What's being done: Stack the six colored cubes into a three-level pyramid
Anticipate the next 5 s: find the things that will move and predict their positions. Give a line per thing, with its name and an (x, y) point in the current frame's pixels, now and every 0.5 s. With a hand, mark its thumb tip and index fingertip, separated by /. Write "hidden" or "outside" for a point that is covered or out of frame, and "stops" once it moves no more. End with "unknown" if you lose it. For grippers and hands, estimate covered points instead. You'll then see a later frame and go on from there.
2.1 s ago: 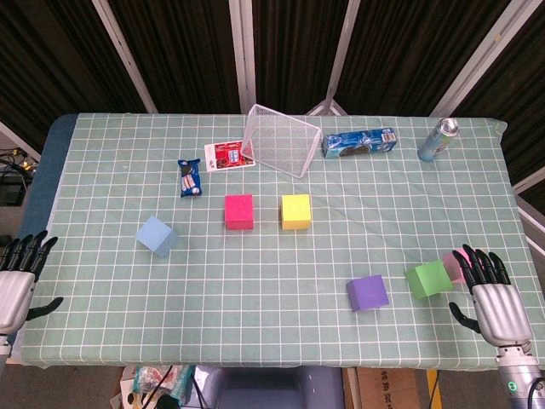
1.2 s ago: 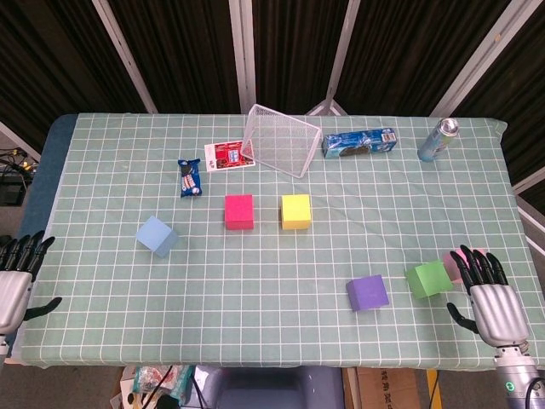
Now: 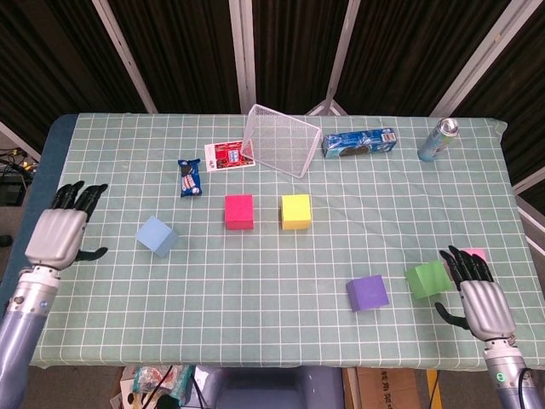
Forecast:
red cube: (239, 212) (239, 212) (239, 212) (239, 212) (240, 213) (241, 215) (247, 214) (256, 214) (262, 214) (265, 213) (269, 213)
left robot hand: (106, 249)/(107, 186) (174, 228)/(186, 168) (208, 227)/(219, 172) (223, 226)/(236, 173) (230, 227)/(244, 175) (236, 229)/(249, 178) (244, 227)/(257, 176) (253, 227)/(267, 176) (259, 228)/(273, 177) (262, 227)/(276, 176) (266, 227)/(280, 176)

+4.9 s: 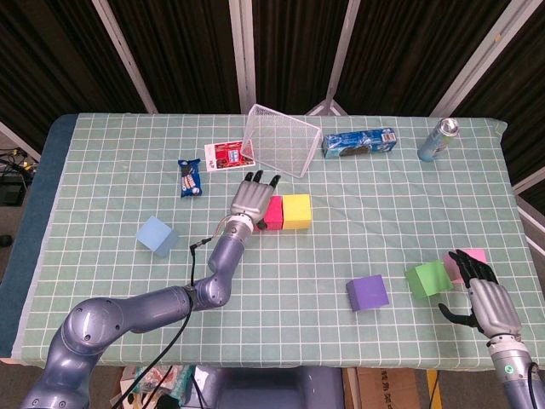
left robot hand: (266, 227)/(279, 176) (268, 227)/(282, 176) (268, 230)/(283, 181) (263, 229)/(278, 179) (253, 229)/(269, 178) (243, 227)/(258, 177) (245, 223)/(260, 175) (256, 223)/(271, 177) (259, 223)/(274, 177) stops

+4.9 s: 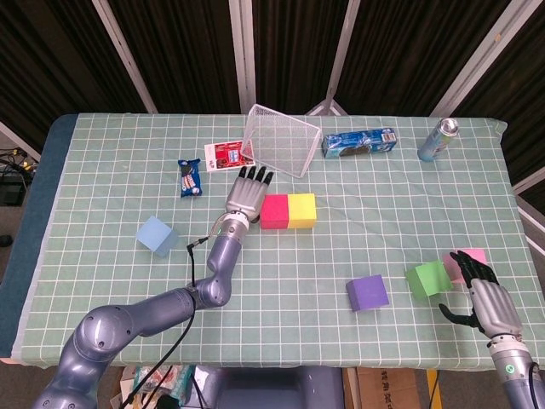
left robot hand: (258, 219)/(272, 173) (259, 218)/(273, 171) (260, 216)/(274, 169) (254, 213)/(266, 168) (225, 212)/(233, 157) (157, 245)/(154, 183) (128, 257)/(116, 192) (124, 257)/(110, 191) stops
right robot hand: (440, 304)/(450, 253) (440, 304)/(450, 253) (441, 305)/(451, 253) (442, 306)/(453, 254) (442, 305)/(452, 253) (436, 298)/(446, 246) (400, 305)/(395, 251) (371, 315)/(356, 264) (364, 319)/(346, 270) (366, 315)/(348, 266) (360, 303)/(345, 254)

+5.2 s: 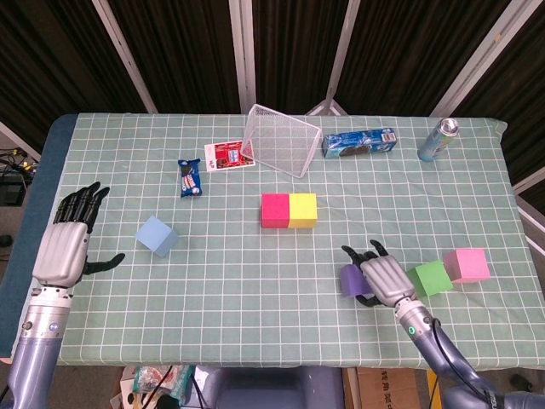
purple cube: (360, 279) (350, 242) (346, 221) (339, 209) (337, 208) (333, 209) (330, 210) stops
left robot hand: (123, 255)/(109, 188) (120, 252)/(105, 186) (115, 248)/(98, 181) (111, 244)/(91, 178) (111, 244)/(91, 178) (111, 243)/(91, 177) (108, 242)/(88, 176) (107, 242)/(87, 176) stops
right robot hand: (357, 297)/(342, 247) (346, 258)/(333, 209) (339, 234)/(331, 187) (333, 222)/(326, 176) (331, 220)/(322, 175) (326, 221)/(316, 176) (323, 221)/(313, 178) stops

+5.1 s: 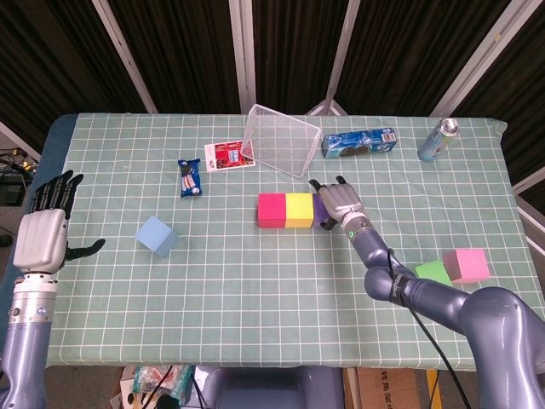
right robot hand: (321, 224)/(310, 181) (322, 225)/(311, 181) (327, 230)/(316, 186) (346, 239)/(338, 193) (370, 249)/(364, 201) (366, 259)/(358, 213) (357, 261)/(348, 216) (351, 260)/(343, 215) (348, 260)/(341, 214) (348, 259)/(340, 213) (357, 252)/(349, 205)

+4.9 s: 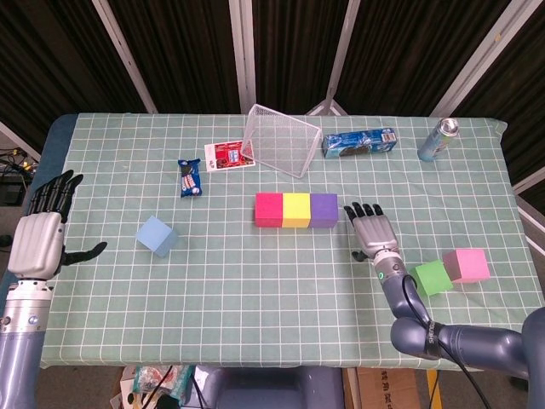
green cube: (429, 279) (429, 279) (429, 279) (429, 279) (429, 279) (428, 280) (413, 269) (390, 246) (367, 226) (370, 220) (376, 220)
right robot hand: (353, 253)/(345, 207) (370, 251)/(360, 201) (405, 268)/(398, 215) (425, 296)/(416, 245) (430, 302)/(420, 253) (428, 299)/(418, 255) (413, 286)/(405, 252) (389, 263)/(383, 229) (365, 242)/(362, 208) (367, 236)/(365, 199) (372, 236)/(371, 190)

